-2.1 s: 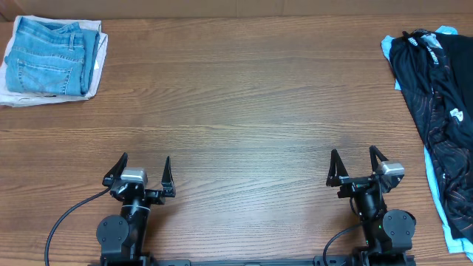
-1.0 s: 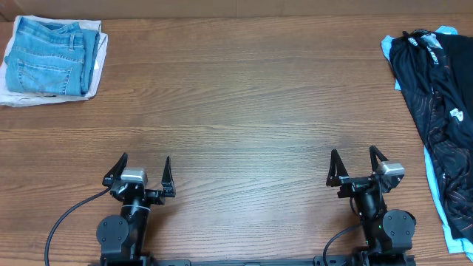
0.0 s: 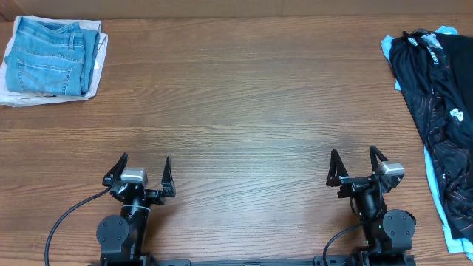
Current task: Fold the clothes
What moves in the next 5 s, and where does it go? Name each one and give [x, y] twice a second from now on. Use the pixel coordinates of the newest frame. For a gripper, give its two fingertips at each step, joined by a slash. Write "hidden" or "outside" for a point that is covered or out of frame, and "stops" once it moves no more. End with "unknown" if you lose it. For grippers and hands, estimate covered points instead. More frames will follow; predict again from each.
black printed jersey: [443, 122] [443, 122] [443, 122] [443, 122] [443, 122] [443, 122] [443, 122] [443, 122] [442, 118] [417, 110] [320, 106]
robot's right gripper: [333, 151]/[370, 147] [333, 151]/[370, 147] [317, 164]/[347, 143] [330, 149]/[368, 124] [369, 27]/[405, 31] [399, 40]/[432, 50] [416, 73]/[452, 82] [439, 83]/[441, 83] [432, 60]/[433, 60] [356, 33]/[356, 33] [225, 58]/[225, 57]

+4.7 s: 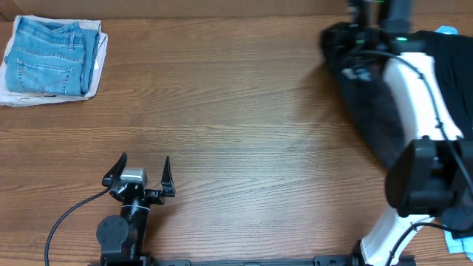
black printed jersey: [399, 109] [281, 105] [267, 108] [253, 111] stops
robot's left gripper: [126, 155]/[165, 156] [125, 155]/[165, 156] [125, 155]/[165, 156] [125, 155]/[165, 156] [125, 155]/[165, 156] [125, 155]/[165, 156] [125, 155]/[165, 156] [125, 155]/[165, 156] [125, 155]/[165, 156] [125, 155]/[165, 156] [137, 146]/[177, 156]
robot's right gripper: [313, 37]/[313, 37] [194, 74]/[194, 74] [204, 73]/[233, 66] [299, 69]/[334, 75] [353, 94]/[390, 114] [341, 129]/[371, 141] [338, 132]/[363, 142] [352, 144]/[353, 144] [364, 140]/[364, 140] [360, 161]/[360, 161] [361, 164]/[361, 164]

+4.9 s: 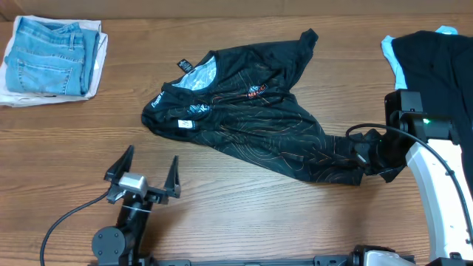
black printed jersey: [256, 112] [256, 112] [256, 112] [256, 112] [256, 112] [256, 112] [256, 112] [256, 110] [256, 108] [256, 106] [251, 137]
robot's left gripper: [133, 146]/[174, 155] [140, 144]/[179, 152] [155, 141]/[185, 132] [149, 133]/[170, 111] [164, 132]/[177, 111] [169, 136]/[176, 121] [168, 138]/[176, 125] [167, 132]/[175, 119] [171, 127]/[171, 127] [149, 113]/[149, 113] [111, 135]/[111, 134]
robot's right gripper: [360, 165]/[360, 165] [362, 163]/[362, 163] [362, 162]/[362, 162] [362, 157]/[362, 157] [362, 157]/[362, 157] [362, 157]/[362, 157] [362, 156]/[362, 157] [362, 156]/[362, 157] [362, 159]/[362, 159] [381, 140]/[381, 140] [408, 146]/[408, 147]

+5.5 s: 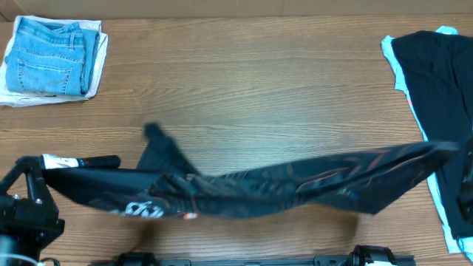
black printed jersey: [248, 185] [212, 187] [176, 189] [169, 189] stops
robot's left gripper: [28, 156]/[28, 156] [85, 67]/[85, 67] [104, 76]/[122, 61] [95, 99]/[131, 76] [87, 106]/[123, 83] [87, 104]/[124, 82] [87, 106]/[124, 84] [87, 109]/[124, 87] [90, 110]/[127, 87] [95, 109]/[131, 86] [98, 109]/[133, 86]
robot's right gripper: [472, 131]/outside [395, 57]/[395, 58] [346, 75]/[355, 81] [272, 118]/[308, 118] [259, 148]/[289, 144] [236, 206]/[254, 197] [218, 241]/[234, 232] [217, 233]/[235, 221] [220, 229]/[240, 216] [217, 227]/[238, 216] [219, 229]/[238, 220]

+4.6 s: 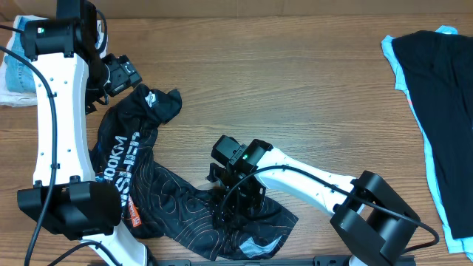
black printed jersey: [169, 189] [169, 189] [169, 189] [170, 188] [186, 172] [211, 139] stops
robot's left gripper: [96, 109]/[132, 86] [98, 109]/[134, 86] [98, 108]/[133, 85] [98, 108]/[133, 85] [98, 108]/[133, 85] [110, 95]/[145, 74] [147, 92]/[181, 76] [175, 103]/[176, 103] [175, 103]/[175, 103] [170, 105]/[170, 105] [163, 100]/[164, 100]
robot's right gripper: [216, 228]/[237, 217] [220, 230]/[239, 220] [218, 227]/[234, 219] [231, 222]/[231, 222] [253, 126]/[253, 126] [327, 48]/[328, 48] [335, 60]/[365, 76] [311, 97]/[316, 99] [305, 118]/[306, 118] [308, 131]/[309, 131] [310, 141]/[310, 141]

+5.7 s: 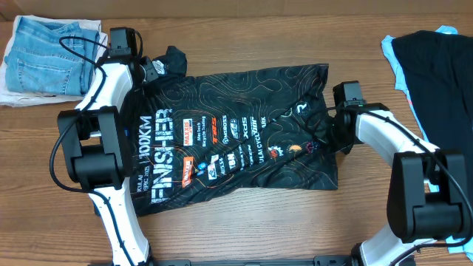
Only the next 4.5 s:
black printed jersey: [214, 136] [225, 135] stops
robot's left gripper: [143, 78]/[145, 77] [140, 75]/[144, 73] [157, 68]/[157, 68] [174, 67]/[174, 67] [164, 64]/[164, 64] [144, 57]/[145, 56] [112, 28]/[137, 19] [136, 74]/[169, 60] [156, 83]/[189, 71] [160, 88]/[192, 76]
robot's right gripper: [324, 143]/[324, 143] [349, 154]/[349, 154] [351, 155]/[354, 158] [350, 156]/[353, 158] [350, 158]/[351, 159] [349, 160]/[350, 161] [344, 126]/[359, 136] [329, 62]/[354, 72] [329, 73]/[329, 73] [322, 78]/[322, 78]

